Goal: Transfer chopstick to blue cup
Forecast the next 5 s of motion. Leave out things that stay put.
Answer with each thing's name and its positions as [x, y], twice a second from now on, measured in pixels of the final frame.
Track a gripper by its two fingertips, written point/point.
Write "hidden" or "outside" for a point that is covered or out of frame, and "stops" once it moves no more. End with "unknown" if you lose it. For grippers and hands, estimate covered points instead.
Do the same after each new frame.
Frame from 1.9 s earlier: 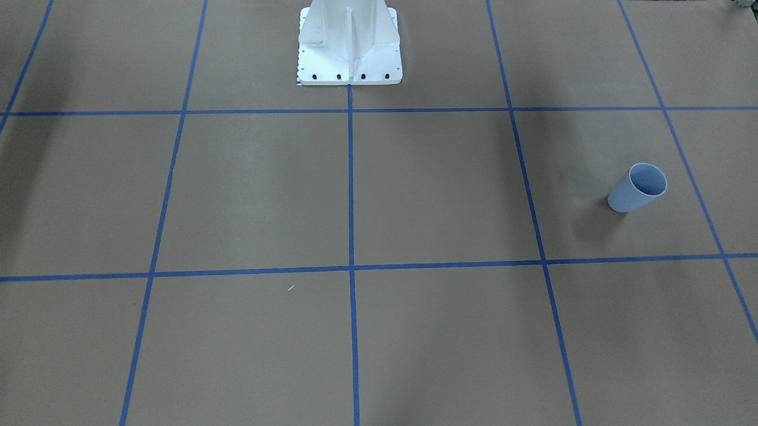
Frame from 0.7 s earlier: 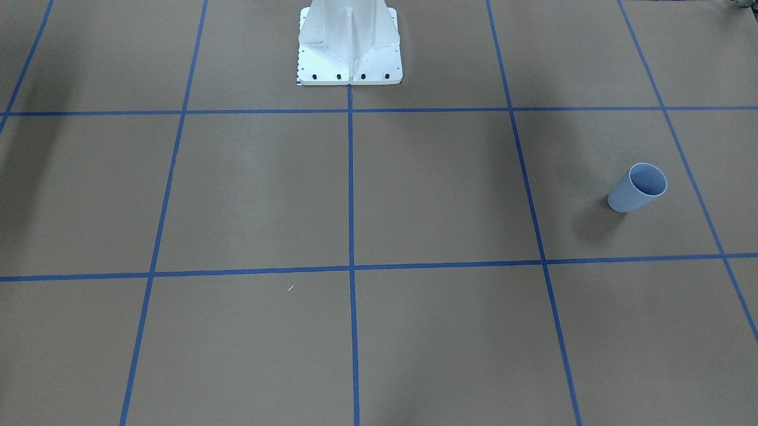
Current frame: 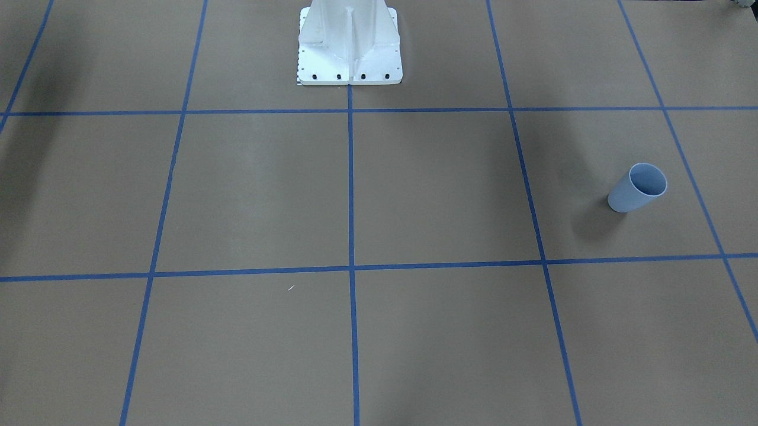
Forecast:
blue cup: [637, 188] [637, 188] [637, 188] [637, 188] [638, 190] [621, 191] [569, 189] [486, 189] [388, 189] [356, 183] [349, 177]
right gripper: outside outside [685, 169]/[730, 180] [667, 180]/[704, 190] [655, 189]/[677, 197] [639, 192]/[647, 195] [588, 191]/[595, 193] [503, 189]/[510, 192] [403, 186]/[409, 190] [371, 181]/[377, 184] [398, 177]/[412, 184]

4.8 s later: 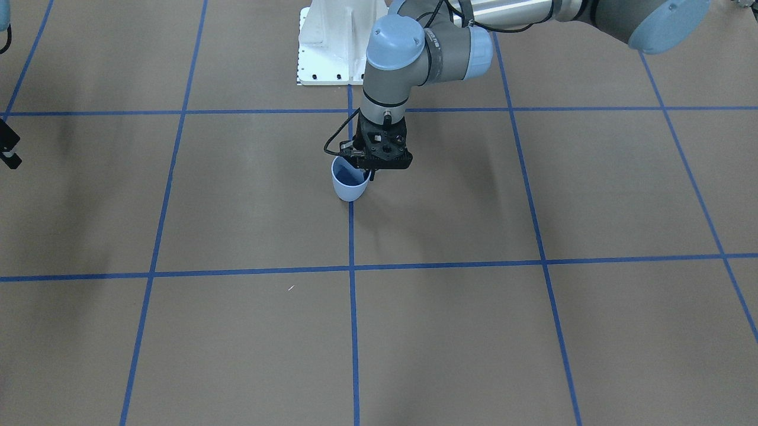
right gripper: [365, 176]/[372, 180] [454, 179]/[479, 190] [543, 182]/[586, 200] [610, 185]/[667, 207] outside outside outside outside outside outside outside

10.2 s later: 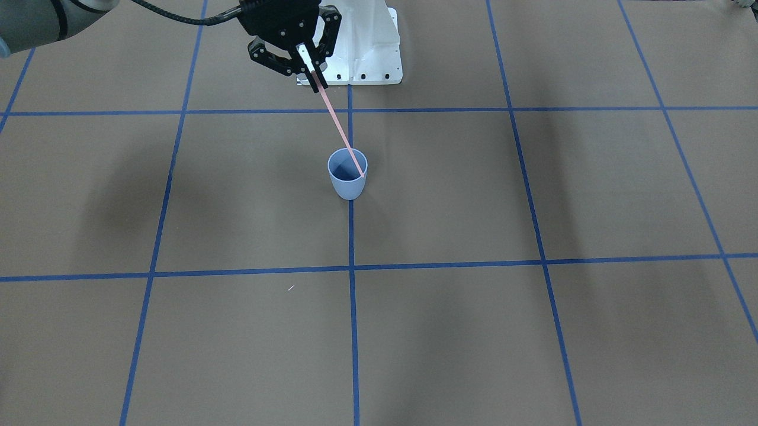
pink chopstick: [338, 123] [334, 123] [331, 123] [331, 130] [331, 138] [332, 146] stops
left gripper: [316, 91]/[324, 86] [317, 92]/[325, 88] [317, 93]/[326, 90] [259, 122]/[284, 115] [187, 158]/[233, 146] [115, 193]/[181, 177] outside outside outside outside outside

